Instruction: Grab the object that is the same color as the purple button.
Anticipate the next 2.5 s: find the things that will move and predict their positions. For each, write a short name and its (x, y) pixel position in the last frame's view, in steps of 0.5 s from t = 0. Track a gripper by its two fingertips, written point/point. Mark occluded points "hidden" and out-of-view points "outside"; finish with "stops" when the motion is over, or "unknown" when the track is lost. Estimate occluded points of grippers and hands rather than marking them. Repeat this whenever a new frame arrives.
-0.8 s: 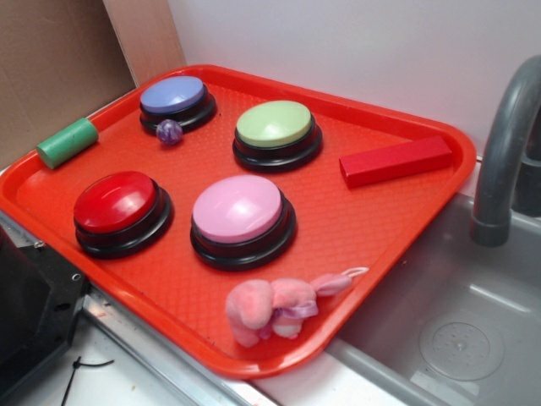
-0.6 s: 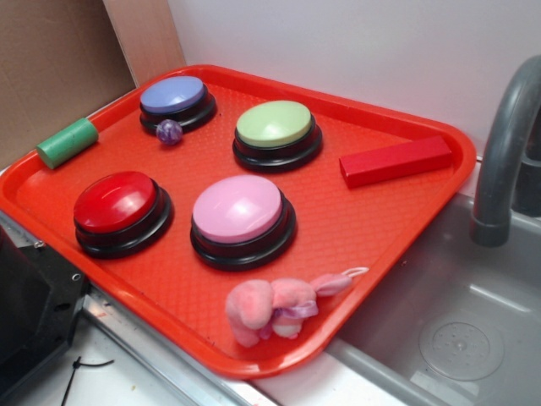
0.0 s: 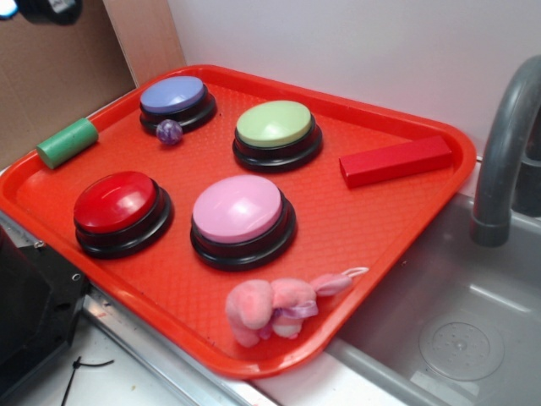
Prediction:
robot's right gripper: (17, 13)/(67, 14) (62, 72)/(126, 64) (101, 103)/(164, 88) (139, 130)/(197, 116) (154, 146)/(209, 133) (162, 149)/(200, 142)

